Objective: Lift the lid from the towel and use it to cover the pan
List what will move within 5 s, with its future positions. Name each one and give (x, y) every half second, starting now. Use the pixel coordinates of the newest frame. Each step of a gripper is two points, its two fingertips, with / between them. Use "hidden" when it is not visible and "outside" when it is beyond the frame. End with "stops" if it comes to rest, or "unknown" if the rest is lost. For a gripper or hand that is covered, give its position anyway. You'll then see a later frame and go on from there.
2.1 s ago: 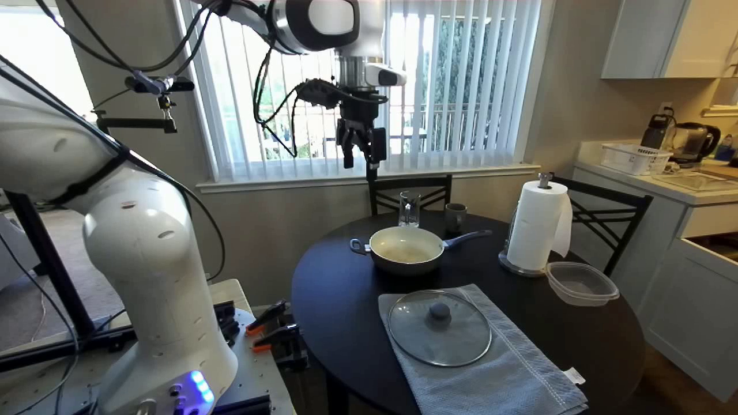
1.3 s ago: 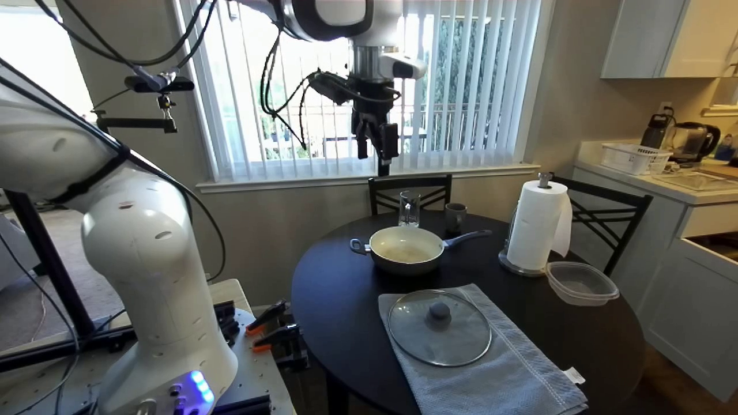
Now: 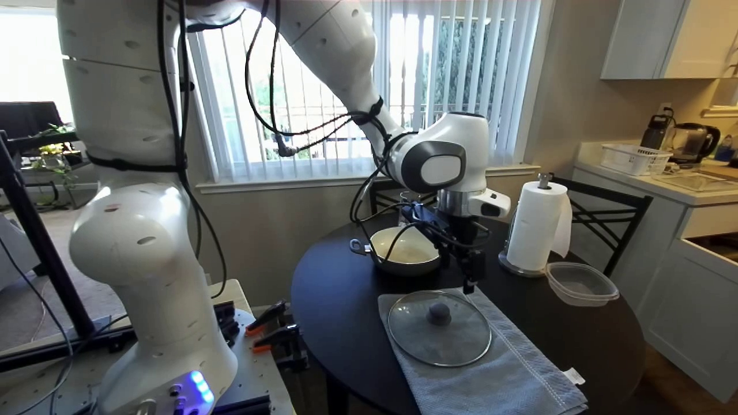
glass lid with knob: (439, 327) (439, 327) (439, 327) (439, 327) (439, 327) (439, 327) (439, 327) (440, 327) (441, 327) (443, 320) (447, 303)
gripper: (467, 292)/(446, 270) (463, 293)/(441, 272) (429, 310)/(409, 290) (427, 329)/(408, 309) (435, 328)/(416, 308) (446, 323)/(426, 304) (452, 327)/(432, 308) (451, 325)/(431, 307) (446, 321)/(433, 309) (446, 319)/(433, 307) (453, 294)/(440, 283)

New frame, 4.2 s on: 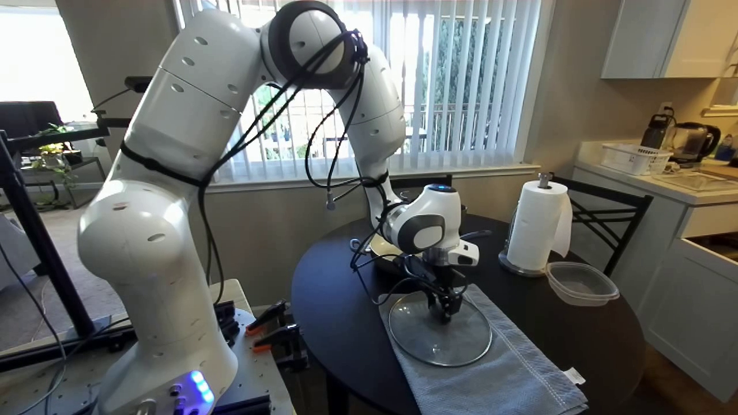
glass lid with knob: (441, 327) (445, 315) (445, 295) (425, 277) (409, 263) (400, 249) (406, 241) (412, 239) (399, 239) stops
gripper: (446, 321)/(433, 309) (449, 310)/(436, 299) (450, 287)/(436, 277) (429, 265)/(415, 259) (411, 253)/(397, 249) (405, 242)/(391, 239) (413, 234)/(399, 232) (419, 233)/(405, 230) (404, 234)/(390, 231) stops

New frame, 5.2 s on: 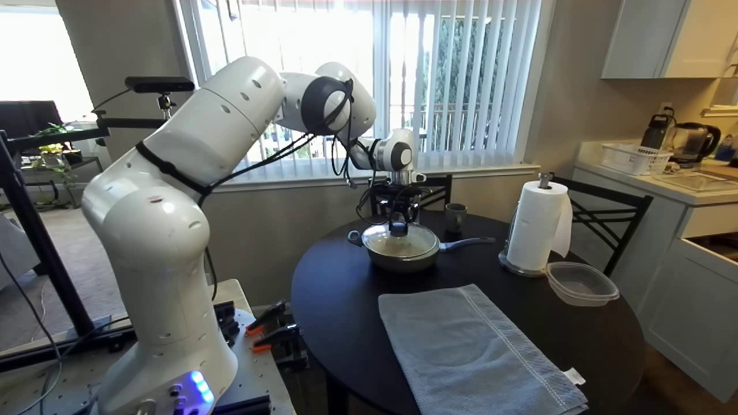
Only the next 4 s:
gripper: (406, 232)/(392, 230) (410, 232)/(396, 230) (411, 233)/(397, 232) (407, 231)/(394, 229) (406, 230)/(392, 228) (407, 230)/(392, 228) (416, 225)/(394, 222) (421, 217)/(398, 215) (425, 212)/(401, 210)

